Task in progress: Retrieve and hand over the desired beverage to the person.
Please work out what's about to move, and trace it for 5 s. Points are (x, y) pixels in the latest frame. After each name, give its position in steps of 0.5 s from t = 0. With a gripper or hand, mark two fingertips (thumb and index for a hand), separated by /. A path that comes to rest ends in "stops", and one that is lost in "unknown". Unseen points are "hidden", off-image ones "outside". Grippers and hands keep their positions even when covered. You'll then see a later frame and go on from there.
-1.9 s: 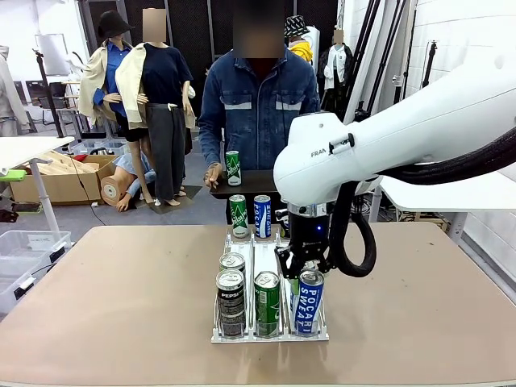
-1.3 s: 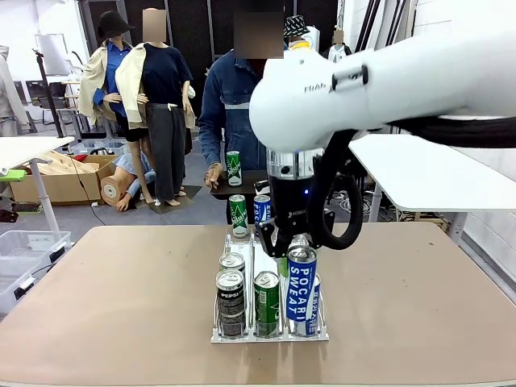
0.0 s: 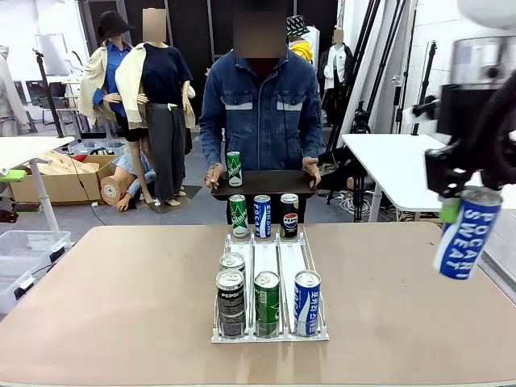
blue Pocari Sweat can: (467, 233) (463, 236) (463, 236) (460, 217) (451, 207) stops
green Chilsung cider can: (234, 168) (234, 168) (234, 168) (234, 168) (233, 168) (233, 167) (233, 167) (234, 163) (235, 158) (237, 152) (232, 155)
dark brown serving tray: (264, 183) (264, 183) (264, 182) (264, 182) (264, 182) (264, 182) (264, 181) (265, 178) (266, 174) (269, 169) (269, 175)
hand on the left: (214, 182)/(210, 187) (214, 182)/(210, 186) (214, 181)/(210, 186) (214, 181)/(210, 186) (213, 181)/(210, 186) (213, 180)/(210, 185) (213, 180)/(210, 185) (214, 176)/(210, 181) (215, 171)/(211, 176) (217, 165)/(211, 170) (211, 168)/(202, 175)
hand on the right: (309, 167)/(316, 185) (309, 167)/(316, 184) (309, 166)/(316, 183) (309, 166)/(315, 183) (308, 166)/(315, 182) (308, 165)/(315, 182) (308, 165)/(315, 182) (311, 161)/(317, 179) (314, 156)/(320, 174) (321, 147)/(327, 168) (332, 143)/(336, 171)
robot's right gripper: (482, 214)/(450, 219) (477, 218)/(446, 224) (477, 218)/(446, 224) (473, 198)/(444, 203) (463, 190)/(438, 193) stops

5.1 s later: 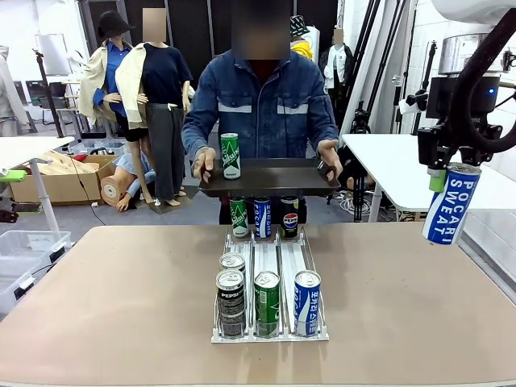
blue Pocari Sweat can: (451, 203) (451, 203) (443, 201) (412, 194) (368, 185) (334, 182) (312, 189) (301, 193) (297, 195) (295, 199) (296, 199)
green Chilsung cider can: (231, 156) (224, 177) (220, 189) (217, 193) (217, 194) (218, 195) stops
dark brown serving tray: (269, 177) (268, 201) (268, 215) (266, 220) (266, 221) (267, 221) stops
hand on the left: (209, 169)/(199, 177) (199, 192)/(186, 199) (193, 206)/(180, 214) (190, 211)/(177, 220) (190, 213)/(177, 221) stops
hand on the right: (335, 143)/(338, 173) (348, 160)/(351, 194) (351, 172)/(354, 207) (352, 175)/(354, 211) (350, 176)/(354, 211) (352, 175)/(354, 211) (356, 173)/(356, 210) (357, 175)/(357, 212) (357, 177)/(357, 214) stops
robot's right gripper: (463, 188)/(437, 191) (463, 188)/(437, 191) (462, 188)/(436, 191) (424, 180)/(400, 183) (377, 170)/(356, 174) (343, 167)/(322, 172) (319, 176)/(300, 181) (308, 179)/(289, 184) (303, 182)/(285, 186) (302, 186)/(284, 191) (303, 186)/(284, 191)

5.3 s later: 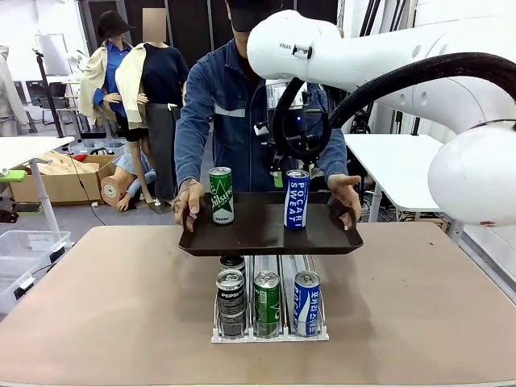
blue Pocari Sweat can: (296, 199) (297, 198) (298, 198) (299, 199) (300, 199) (299, 198) (298, 197) (298, 197) (297, 197) (299, 184) (309, 156)
green Chilsung cider can: (222, 196) (222, 194) (223, 195) (224, 195) (225, 195) (225, 195) (224, 194) (224, 194) (223, 193) (227, 181) (246, 153)
dark brown serving tray: (270, 223) (271, 222) (272, 223) (272, 223) (273, 223) (273, 223) (272, 222) (272, 221) (272, 221) (275, 207) (289, 178)
hand on the left: (194, 214)/(179, 223) (194, 212)/(180, 222) (195, 212)/(180, 222) (196, 212)/(181, 222) (197, 213)/(182, 222) (197, 212)/(182, 222) (196, 212)/(181, 222) (196, 212)/(181, 221) (196, 211)/(181, 221) (202, 197)/(188, 207) (224, 165)/(212, 176)
hand on the right: (360, 178)/(359, 216) (360, 177)/(360, 214) (361, 177)/(360, 215) (363, 178)/(361, 216) (364, 178)/(363, 216) (364, 177)/(362, 215) (363, 176)/(361, 214) (362, 176)/(361, 214) (362, 175)/(360, 213) (362, 164)/(360, 200) (364, 139)/(361, 171)
robot's right gripper: (306, 181)/(280, 187) (306, 161)/(275, 167) (310, 151)/(278, 158) (311, 150)/(279, 158) (311, 150)/(279, 158) (311, 151)/(279, 158) (314, 149)/(281, 155) (313, 149)/(281, 156) (314, 149)/(281, 154) (344, 131)/(308, 122) (387, 138)/(353, 115)

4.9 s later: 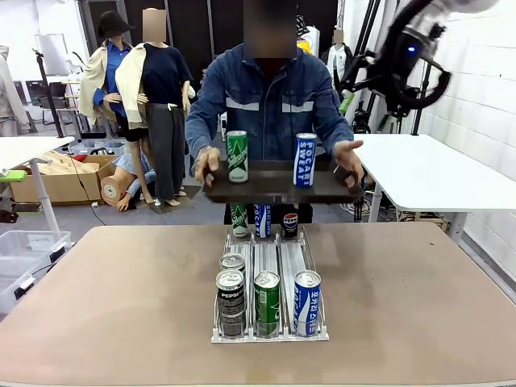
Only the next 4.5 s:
blue Pocari Sweat can: (304, 160) (330, 140) (355, 123) (373, 126) (389, 137) (404, 143) stops
green Chilsung cider can: (237, 156) (282, 140) (328, 127) (368, 132) (393, 143) (411, 149) stops
dark brown serving tray: (282, 182) (315, 160) (348, 141) (374, 143) (395, 152) (406, 158) stops
hand on the left: (214, 169)/(200, 180) (267, 150)/(262, 162) (323, 134)/(324, 148) (373, 138)/(376, 149) (401, 148)/(405, 159) (422, 154)/(424, 162) (407, 154)/(411, 163) (373, 165)/(376, 173) (297, 206)/(292, 214) (296, 206)/(291, 214)
hand on the right: (363, 143)/(360, 176) (366, 124)/(367, 151) (368, 109)/(373, 130) (368, 115)/(377, 130) (382, 125)/(388, 136) (394, 131)/(399, 141) (384, 136)/(391, 138) (374, 139)/(382, 135) outside outside
robot's right gripper: (379, 132)/(344, 113) (405, 169)/(380, 134) (415, 200)/(400, 161) (421, 210)/(410, 171) (426, 212)/(416, 173) stops

